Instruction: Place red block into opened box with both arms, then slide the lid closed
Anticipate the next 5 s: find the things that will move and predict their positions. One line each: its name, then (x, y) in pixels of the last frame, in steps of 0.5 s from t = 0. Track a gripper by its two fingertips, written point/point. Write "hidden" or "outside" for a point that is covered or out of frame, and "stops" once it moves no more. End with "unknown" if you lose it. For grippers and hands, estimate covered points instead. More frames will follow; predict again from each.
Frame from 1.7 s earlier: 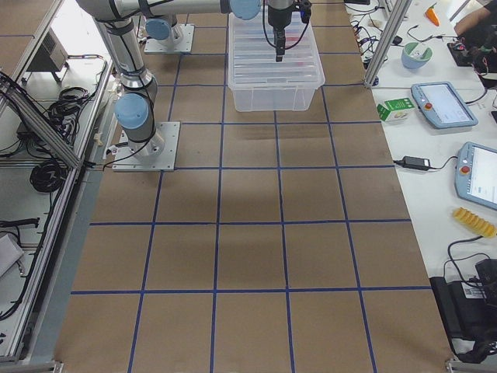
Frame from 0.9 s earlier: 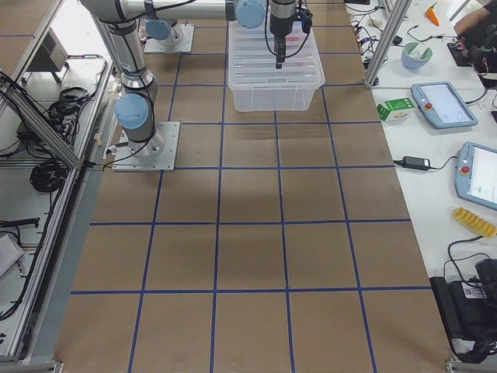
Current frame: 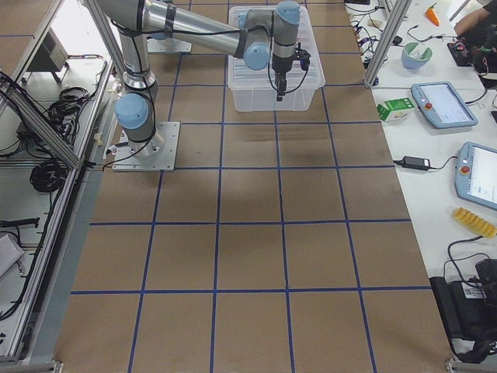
clear plastic box lid: (274, 45) (276, 55) (277, 66) (278, 73) stops
robot's left gripper: outside outside outside outside (268, 6)/(270, 12) (269, 14)/(272, 20) (271, 17)/(272, 22) (274, 14)/(275, 16) outside outside (272, 17)/(272, 20)
robot's right gripper: (278, 87)/(279, 101) (279, 98)/(280, 111) (280, 112)/(281, 126) (281, 120)/(282, 135) (282, 120)/(283, 136) (287, 92)/(289, 109) (281, 51)/(282, 66) (280, 44)/(280, 60) stops

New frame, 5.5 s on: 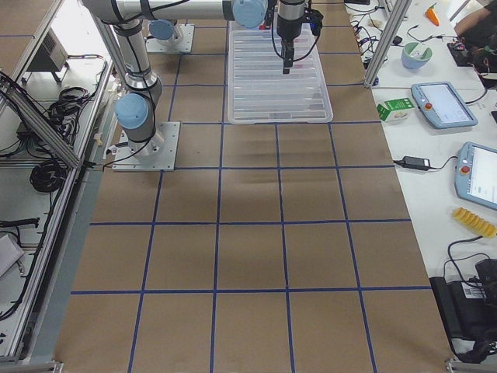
clear plastic box lid: (278, 75) (278, 74) (278, 74) (278, 73) (278, 70) (276, 59) (275, 49) stops
robot's left gripper: (266, 28)/(267, 32) (262, 36)/(263, 40) (259, 41)/(260, 44) (263, 30)/(265, 39) outside/(268, 9) outside outside outside stops
robot's right gripper: (285, 57)/(286, 74) (285, 89)/(287, 108) (275, 126)/(276, 147) (270, 134)/(270, 155) (272, 121)/(272, 140) (271, 106)/(271, 124) (273, 90)/(273, 106) (280, 74)/(280, 91) (274, 39)/(274, 54) stops

